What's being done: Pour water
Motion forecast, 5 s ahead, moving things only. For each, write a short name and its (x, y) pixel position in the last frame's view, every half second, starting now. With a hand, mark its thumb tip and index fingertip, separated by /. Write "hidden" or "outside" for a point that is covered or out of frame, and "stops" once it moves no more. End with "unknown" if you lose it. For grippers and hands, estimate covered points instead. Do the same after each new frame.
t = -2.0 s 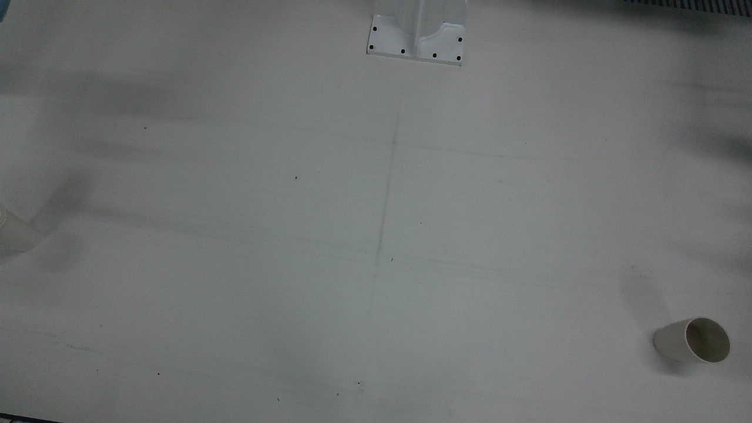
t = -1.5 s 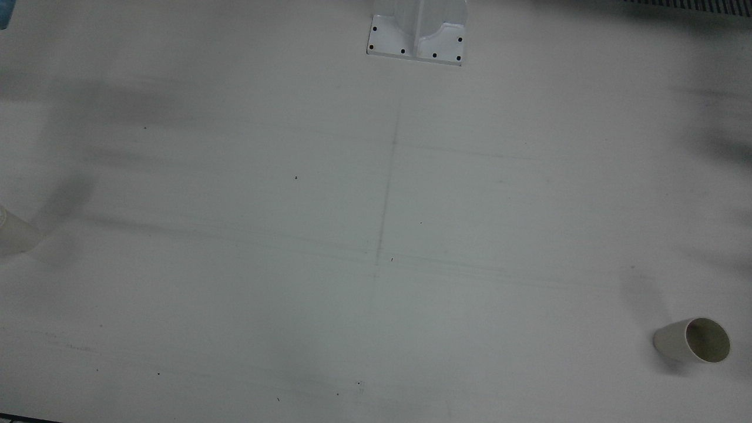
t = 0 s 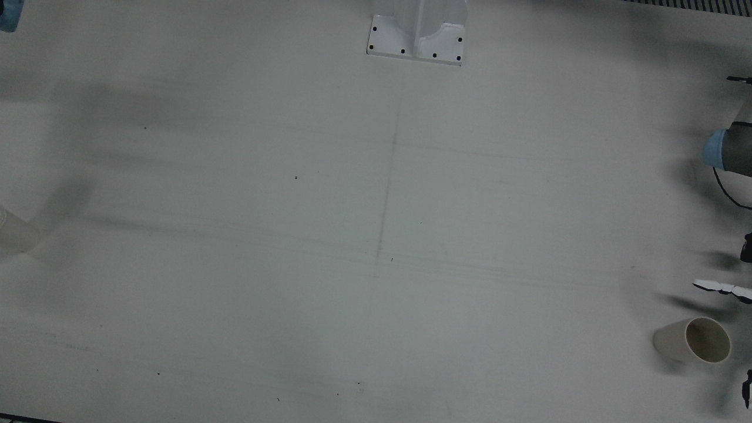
beige cup: (692, 341) (691, 339) (689, 338) (687, 338) (686, 339) (685, 339) (684, 337) (684, 336) (687, 336) (696, 336) (720, 326)
right robot hand: (693, 282)/(747, 407) (676, 280)/(727, 403) (659, 278)/(706, 400) (652, 281)/(698, 403) (649, 285)/(696, 408) (647, 292)/(690, 403) (646, 301)/(680, 384) (645, 310)/(671, 365) (650, 316)/(669, 357) (661, 318)/(680, 359) (687, 306)/(718, 356)

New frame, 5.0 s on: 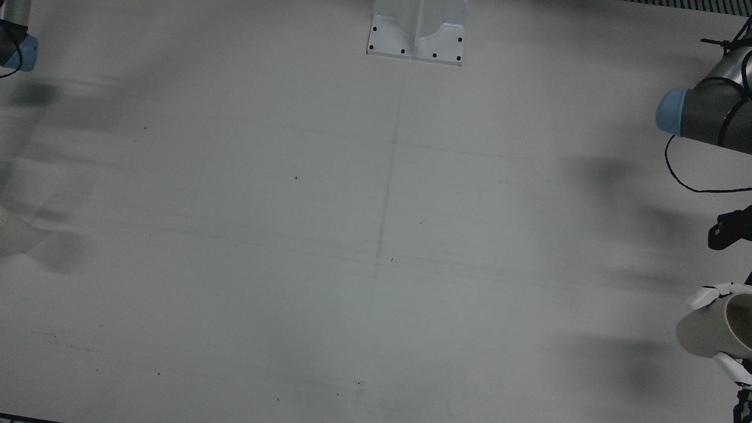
beige cup: (719, 325) (738, 335) (743, 342) (747, 347) (749, 347) (750, 344) (725, 336) (647, 316) (562, 292) (468, 262) (417, 248)
white stacked paper cups: (13, 231) (13, 231) (13, 231) (13, 231) (10, 227) (5, 220) (2, 215) hidden hidden (32, 178) (146, 194)
left robot hand: outside (5, 196)/(0, 250) (18, 191)/(0, 253) (33, 193)/(0, 258) (34, 197)/(6, 248) (26, 199)/(17, 226) (20, 200)/(23, 211) outside outside (65, 160)/(70, 186) (152, 168)/(154, 224)
right robot hand: (686, 305)/(717, 356) (718, 310)/(747, 362) outside outside outside outside outside outside (528, 271)/(538, 313) (446, 241)/(446, 280) (408, 224)/(398, 267)

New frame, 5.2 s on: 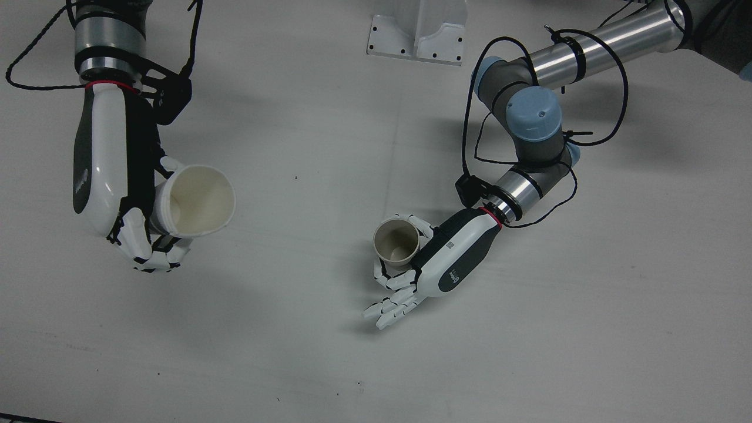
beige cup: (396, 242) (383, 239) (394, 245) (439, 264) (490, 284) (568, 302) (646, 321) (661, 335) (641, 346) (622, 358) (615, 357)
white stacked paper cups: (194, 201) (274, 216) (321, 226) hidden hidden hidden hidden hidden hidden hidden hidden
left robot hand: (189, 172)/(190, 240) (267, 193)/(268, 249) (313, 206)/(314, 255) outside outside outside outside outside outside outside outside
right robot hand: (391, 217)/(377, 262) (379, 214)/(363, 259) (385, 220)/(373, 265) (420, 240)/(416, 285) (460, 260)/(465, 305) (537, 282)/(545, 323) (614, 304)/(625, 341) (642, 304)/(659, 360) (645, 294)/(671, 379) (647, 283)/(682, 398) (688, 288)/(714, 397)

